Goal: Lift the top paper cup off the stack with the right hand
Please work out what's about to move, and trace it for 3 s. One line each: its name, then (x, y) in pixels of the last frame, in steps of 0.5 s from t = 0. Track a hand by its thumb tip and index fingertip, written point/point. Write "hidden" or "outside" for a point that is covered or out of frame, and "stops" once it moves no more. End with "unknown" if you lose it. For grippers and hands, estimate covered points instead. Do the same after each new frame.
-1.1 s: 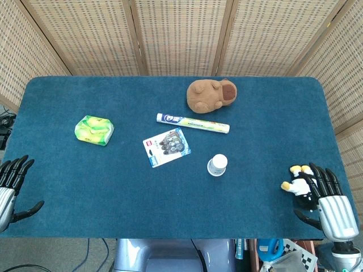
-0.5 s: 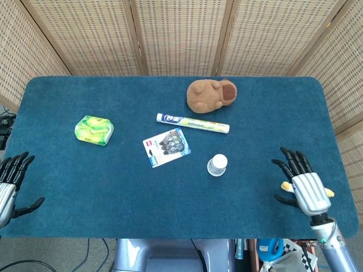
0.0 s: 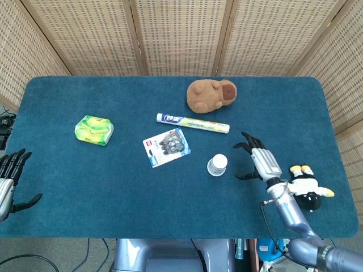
white paper cup: (218, 164) (218, 164) (218, 164) (218, 164) (217, 161) (220, 154) (242, 155)
right robot hand: (235, 176)/(233, 147) (221, 173)/(219, 147) (221, 171)/(219, 150) (219, 170)/(218, 153) (218, 167)/(217, 151) (223, 162)/(222, 143) (244, 163)/(243, 144)

